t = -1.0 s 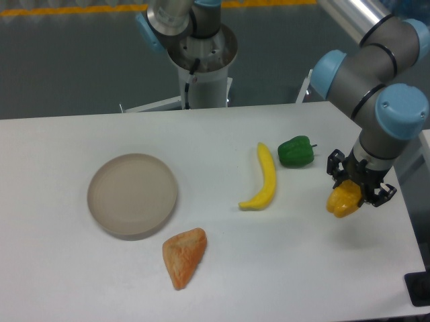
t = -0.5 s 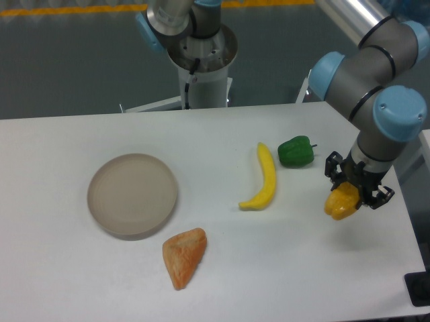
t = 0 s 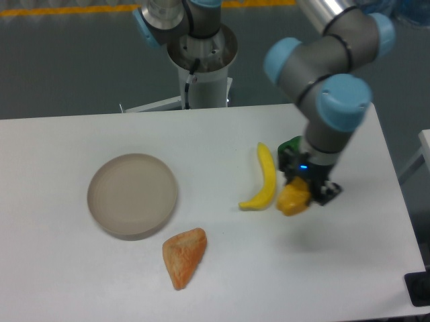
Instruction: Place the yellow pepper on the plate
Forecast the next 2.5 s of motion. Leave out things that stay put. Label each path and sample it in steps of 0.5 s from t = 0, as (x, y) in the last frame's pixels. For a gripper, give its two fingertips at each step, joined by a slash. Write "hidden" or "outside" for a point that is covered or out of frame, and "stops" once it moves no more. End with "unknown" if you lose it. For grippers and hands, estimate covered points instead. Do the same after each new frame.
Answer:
yellow pepper: (294, 197) (229, 195) (163, 193) (127, 193) stops
black robot gripper: (288, 186)/(311, 200) (221, 185)/(245, 199) (154, 185)/(179, 199) (145, 185)/(171, 201) (207, 187)/(236, 207) (269, 188)/(302, 213)

